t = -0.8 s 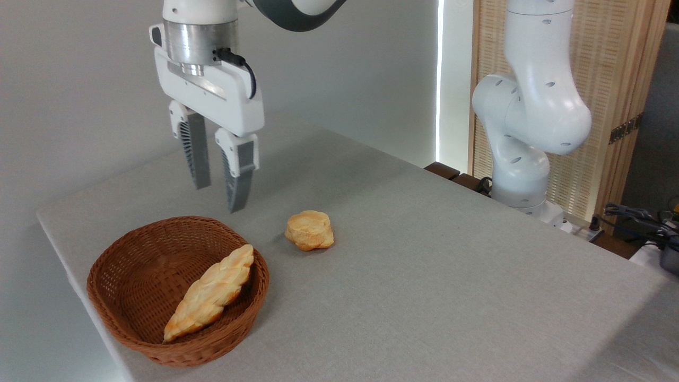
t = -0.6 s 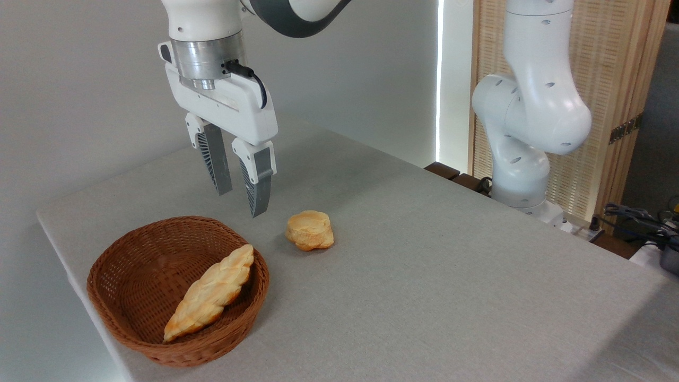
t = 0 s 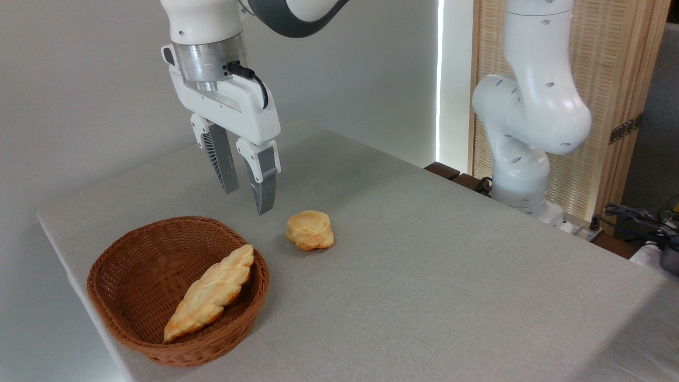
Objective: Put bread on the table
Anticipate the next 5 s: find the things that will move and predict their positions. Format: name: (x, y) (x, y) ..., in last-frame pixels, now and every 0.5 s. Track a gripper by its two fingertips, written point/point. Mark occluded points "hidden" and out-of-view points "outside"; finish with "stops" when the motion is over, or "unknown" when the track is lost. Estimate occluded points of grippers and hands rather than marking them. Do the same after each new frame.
long braided bread: (210, 294) (210, 294) (210, 294) (210, 294) (207, 292) (204, 290) (193, 260) (239, 209) (272, 192) (295, 199) (293, 211)
robot gripper: (231, 191)/(265, 213) (229, 195)/(263, 218) (212, 229)/(244, 252) (206, 263)/(238, 287) (204, 267)/(231, 289) (202, 272)/(224, 291) (193, 247)/(213, 264) (239, 197)/(258, 212) (271, 182)/(291, 196) (269, 185)/(292, 201) (235, 171)/(265, 193)

